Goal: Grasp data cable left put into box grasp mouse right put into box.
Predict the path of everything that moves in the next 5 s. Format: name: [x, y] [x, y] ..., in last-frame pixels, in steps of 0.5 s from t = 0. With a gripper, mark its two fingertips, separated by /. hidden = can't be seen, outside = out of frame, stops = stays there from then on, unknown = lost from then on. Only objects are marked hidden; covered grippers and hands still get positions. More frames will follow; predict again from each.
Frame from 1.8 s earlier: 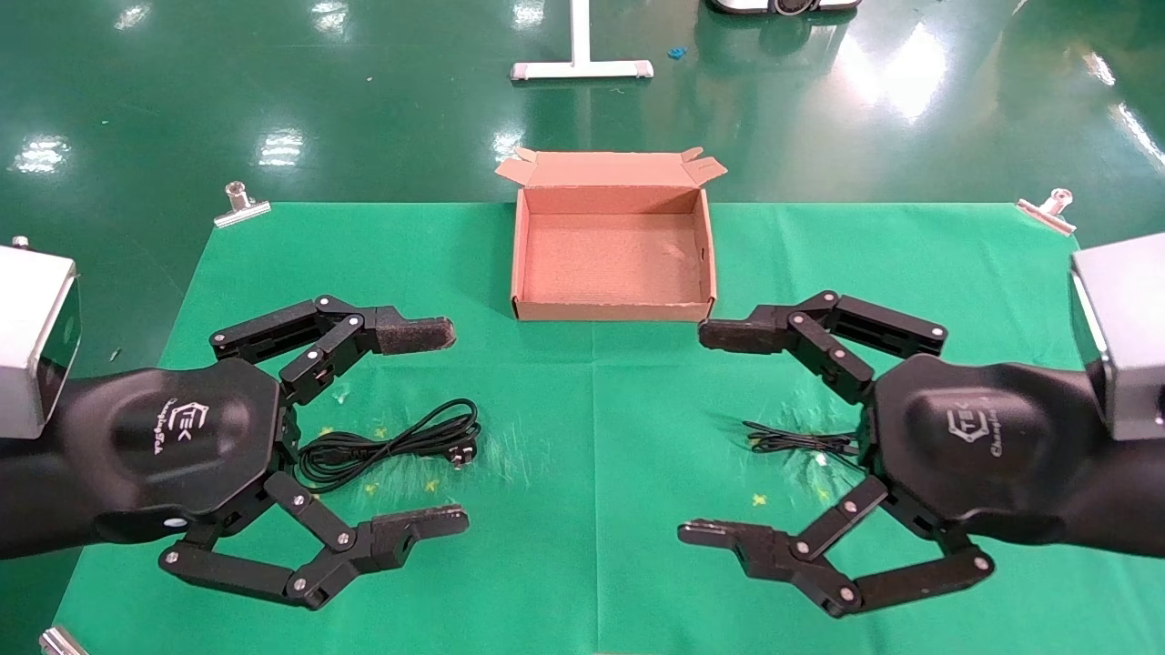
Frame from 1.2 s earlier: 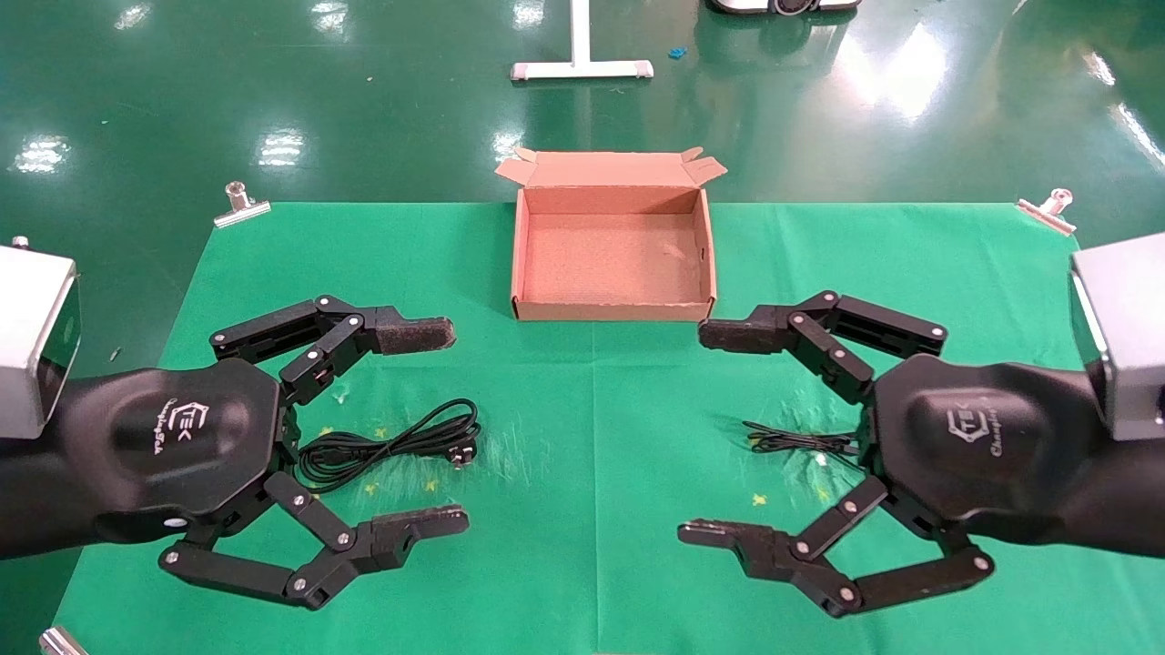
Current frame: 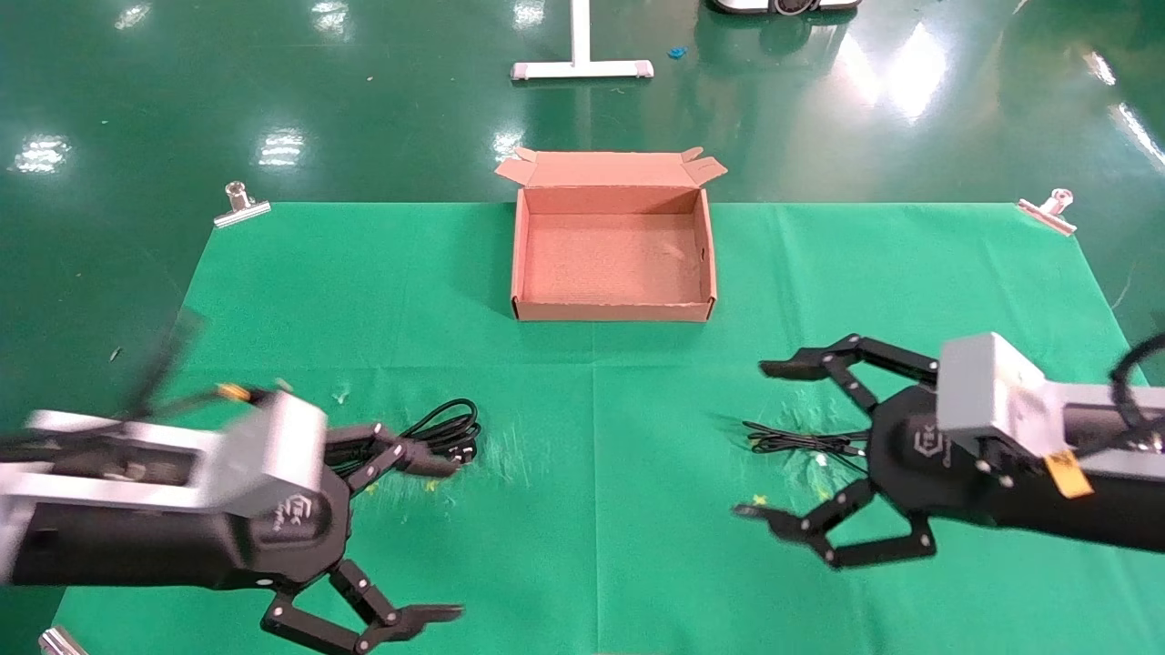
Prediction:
black coiled power cable: [386, 446] [386, 446] [386, 446] [386, 446] [386, 446] [386, 446] [386, 446] [387, 442] [387, 434] [401, 418] [456, 370]
black wired mouse: [952, 455] [952, 455] [952, 455] [952, 455] [952, 455] [952, 455] [952, 455] [952, 455] [952, 455] [952, 449] [936, 381]
robot's left gripper: [433, 591]/[435, 487] [391, 497]/[384, 422] [387, 471]/[374, 401] [385, 468]/[373, 399] [385, 468]/[373, 399] [385, 468]/[373, 399] [386, 467]/[373, 400] [388, 460]/[378, 408] [389, 445]/[384, 423] [397, 431]/[396, 422] [482, 311]/[481, 301]
robot's right gripper: [756, 498]/[775, 391] [782, 474]/[806, 377] [784, 473]/[807, 376] [809, 465]/[833, 378] [800, 450]/[823, 380] [791, 450]/[815, 384] [795, 448]/[819, 385] [792, 441]/[811, 392] [793, 427]/[801, 405] [799, 405]/[801, 399] [833, 220]/[836, 217]

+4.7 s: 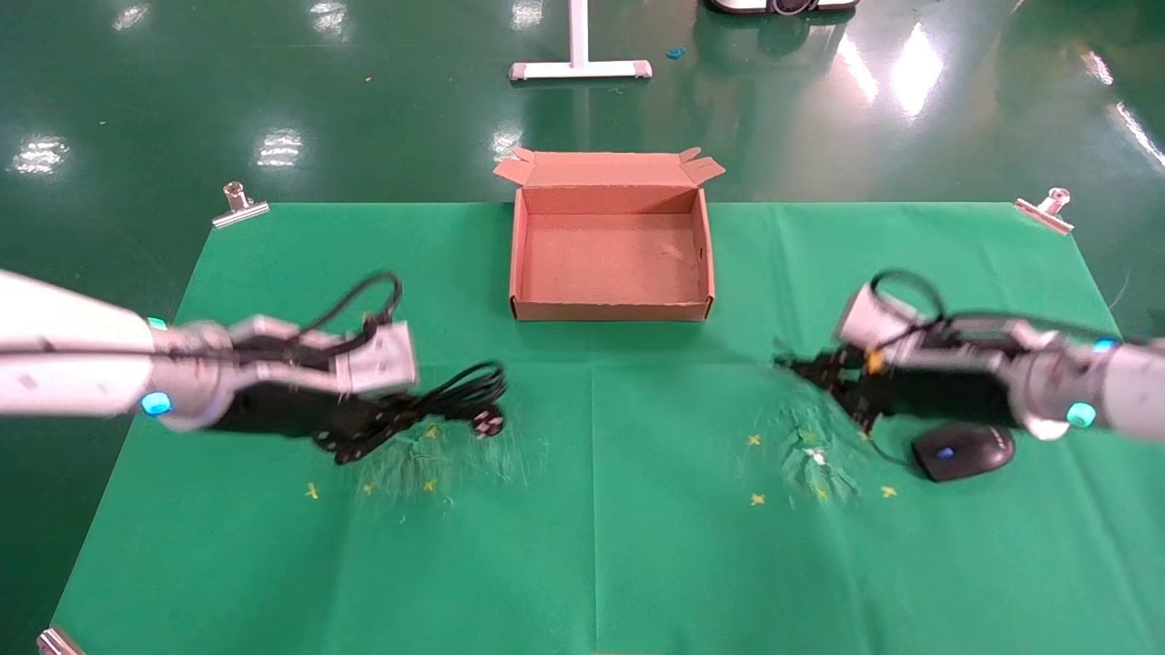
black coiled power cable: [411, 411] [486, 342] [560, 273] [600, 247] [608, 266] stops
black wired mouse: [952, 446] [926, 337] [900, 229] [889, 142] [854, 147] [723, 148] [639, 216] [573, 272] [581, 276] stops
robot's left gripper: [418, 405]/[417, 395] [532, 254]/[530, 244] [589, 235]/[587, 225] [603, 241]/[601, 230] [456, 159]/[448, 136] [315, 130]/[291, 75] [310, 141]/[275, 66] [307, 144]/[270, 65] [309, 145]/[272, 66] [309, 145]/[272, 66] [312, 154]/[275, 76]
robot's right gripper: [807, 359]/[809, 355] [866, 118]/[869, 115] outside outside outside [700, 1]/outside [592, 141]/[594, 137] [598, 170]/[601, 165] [598, 180]/[608, 161] [602, 243]/[629, 196] [621, 309]/[656, 237]

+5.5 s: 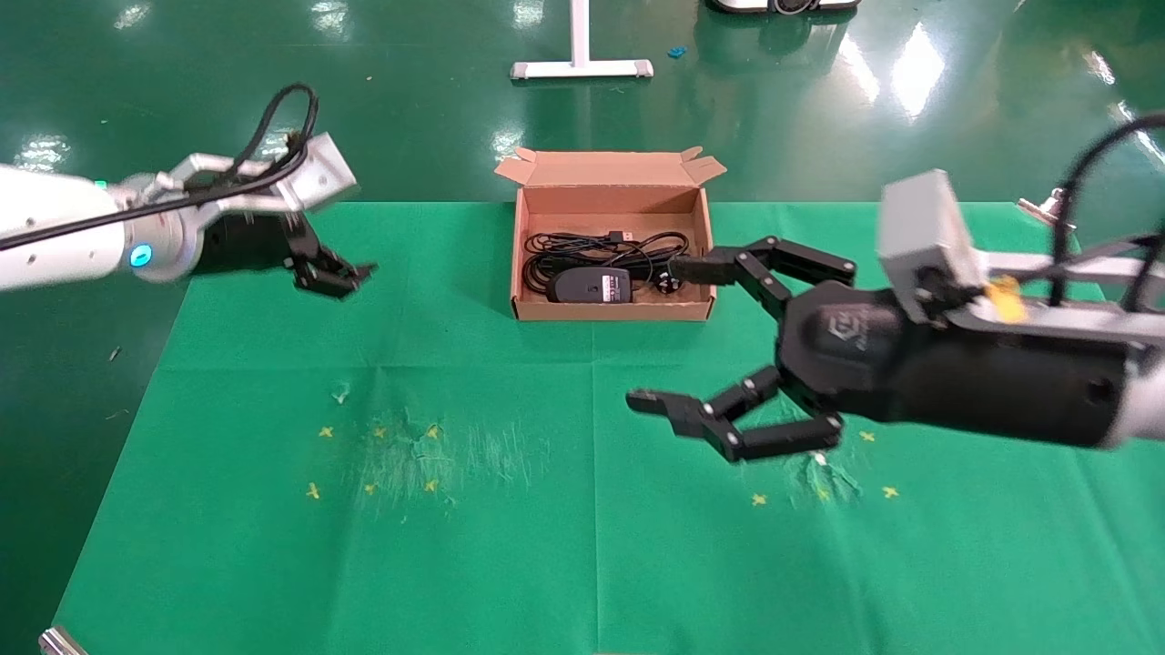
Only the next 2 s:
robot's left gripper: [366, 265]/[331, 200] [436, 366]/[404, 302] [484, 428]/[458, 349] [469, 485]/[455, 358] [430, 521]/[425, 358]
robot's right gripper: [653, 384]/[683, 286] [702, 486]/[717, 348] [713, 509]/[724, 361] stops

